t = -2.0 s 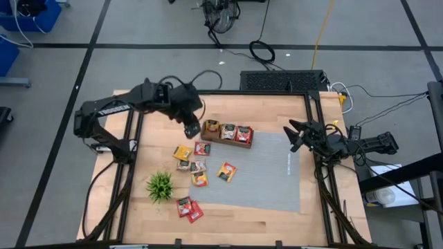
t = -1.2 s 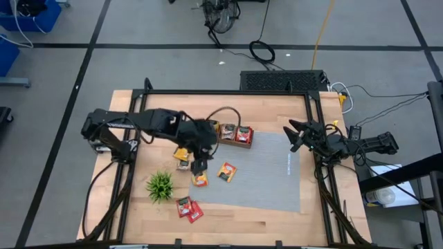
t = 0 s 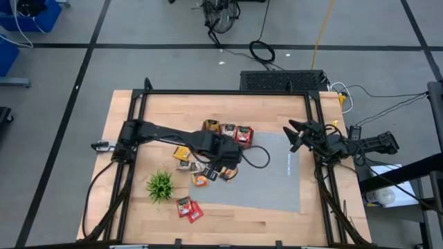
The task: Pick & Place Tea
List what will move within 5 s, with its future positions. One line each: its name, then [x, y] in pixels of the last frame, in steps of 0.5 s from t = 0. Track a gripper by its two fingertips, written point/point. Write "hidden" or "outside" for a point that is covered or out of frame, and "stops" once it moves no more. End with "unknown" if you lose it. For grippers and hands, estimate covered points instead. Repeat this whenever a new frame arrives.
robot's left gripper: [226, 157]/[223, 164] [232, 164]/[228, 171] [232, 166]/[229, 172] [231, 171]/[231, 171] [227, 165]/[227, 167] [230, 167]/[226, 176] [232, 159]/[227, 170] [232, 162]/[227, 171] [229, 170]/[228, 172] [229, 170]/[229, 170] [226, 162]/[226, 162]

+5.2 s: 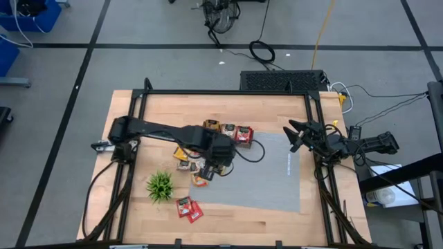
yellow tea packet with red label: [218, 168] [210, 163] hidden hidden hidden hidden hidden hidden [212, 129] stops
robot's left gripper: [220, 161]/[220, 162] [213, 162]/[213, 163] [214, 133]/[214, 133] [212, 127]/[212, 127] [213, 123]/[213, 123] [214, 121]/[213, 125] [214, 118]/[213, 126] [211, 121]/[210, 129] [205, 134]/[205, 143] [200, 152]/[200, 161] [197, 159]/[197, 168]

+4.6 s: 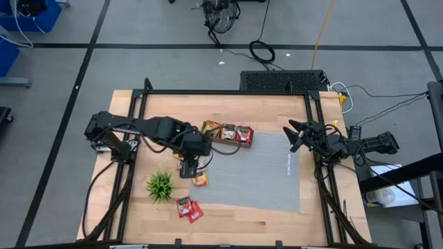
robot's left gripper: [199, 154]/[199, 163] [196, 160]/[196, 169] [199, 168]/[201, 177] [199, 173]/[201, 181] [199, 184]/[201, 192] [200, 181]/[201, 189] [200, 184]/[201, 187] [200, 185]/[200, 186] [200, 180]/[200, 180] [201, 164]/[201, 164] [196, 159]/[196, 160]

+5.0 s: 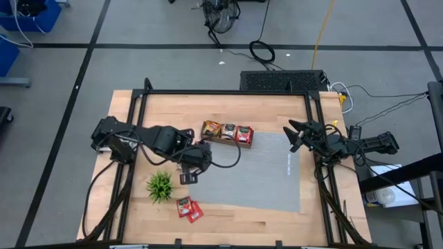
robot's left gripper: [196, 159]/[196, 160] [200, 145]/[200, 146] [207, 130]/[207, 131] [211, 127]/[211, 128] [211, 132]/[211, 132] [211, 128]/[210, 135] [212, 125]/[211, 133] [211, 123]/[211, 131] [210, 128]/[213, 137] [203, 134]/[210, 139] [197, 135]/[204, 140]

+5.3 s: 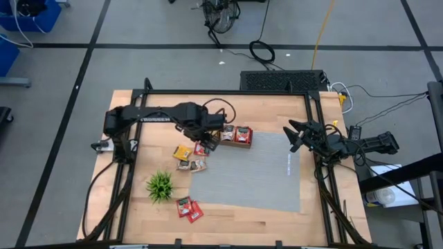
plain yellow tea packet: [182, 153] [182, 153] [182, 153] [182, 153] [183, 153] [183, 146] [183, 142] hidden hidden hidden hidden
robot's left gripper: [196, 138]/[203, 143] [189, 146]/[196, 150] [186, 153]/[193, 156] [187, 154]/[190, 156] [190, 156]/[190, 156] [193, 149]/[194, 150] [190, 143]/[190, 144] [193, 148]/[193, 148] [200, 131]/[200, 132] [214, 134]/[214, 134] [214, 138]/[214, 138]

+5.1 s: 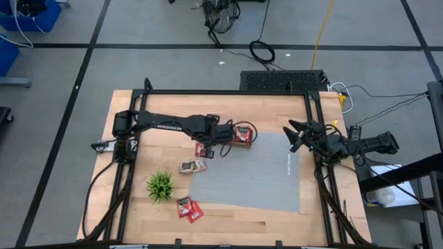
robot's left gripper: [214, 137]/[214, 137] [211, 133]/[211, 134] [211, 130]/[210, 136] [212, 126]/[212, 135] [207, 140]/[209, 148] [202, 164]/[206, 172] [197, 159]/[200, 167] [188, 164]/[190, 172] [185, 169]/[186, 177] [182, 169]/[184, 177] [184, 173]/[184, 176]

